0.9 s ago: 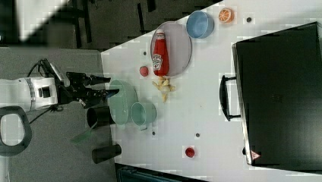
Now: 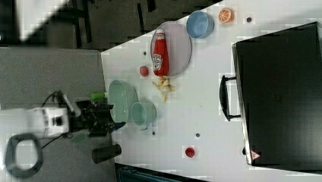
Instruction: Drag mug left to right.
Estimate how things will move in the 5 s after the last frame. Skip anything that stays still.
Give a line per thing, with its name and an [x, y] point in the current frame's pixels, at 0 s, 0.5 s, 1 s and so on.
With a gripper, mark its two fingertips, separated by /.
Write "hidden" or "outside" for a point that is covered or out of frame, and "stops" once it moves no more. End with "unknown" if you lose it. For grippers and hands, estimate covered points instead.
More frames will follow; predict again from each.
green mug: [143, 114] [143, 114] [143, 114] [143, 114] [144, 115] [145, 116] [151, 115] [158, 114] [166, 113] [175, 112] [183, 111]
black robot gripper: [114, 107]/[126, 124] [129, 117]/[140, 123] [137, 118]/[149, 121] [144, 119]/[157, 119] [148, 118]/[157, 118] [151, 118]/[158, 117] [158, 116]/[164, 116] [166, 114]/[171, 114] [175, 112]/[180, 112] [184, 111]/[190, 111] [194, 110]/[199, 109]

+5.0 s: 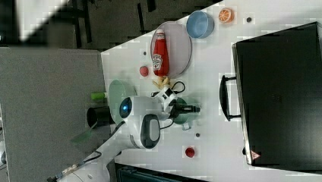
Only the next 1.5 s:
green mug: [184, 111] [193, 112] [197, 112] [197, 112]
black robot gripper: [195, 110]/[200, 109] [201, 111]/[211, 111] [186, 109]/[199, 112] [154, 104]/[169, 113]

